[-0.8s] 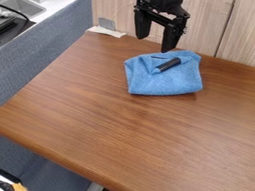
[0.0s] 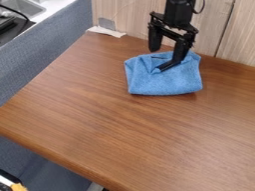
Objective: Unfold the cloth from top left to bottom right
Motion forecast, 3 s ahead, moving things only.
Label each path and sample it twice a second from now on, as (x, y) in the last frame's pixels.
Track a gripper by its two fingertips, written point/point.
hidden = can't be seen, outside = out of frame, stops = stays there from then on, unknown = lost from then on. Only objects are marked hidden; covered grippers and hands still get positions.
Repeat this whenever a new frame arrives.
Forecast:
blue cloth: (164, 75) (164, 75) (163, 75) (165, 74) (169, 72) (169, 87) (169, 101)
black robot gripper: (153, 51)/(175, 64) (157, 55)/(172, 64) (161, 59)/(169, 64) (166, 60)/(171, 64) (172, 59)/(177, 63) (166, 98)/(172, 103) (160, 138)/(167, 144)

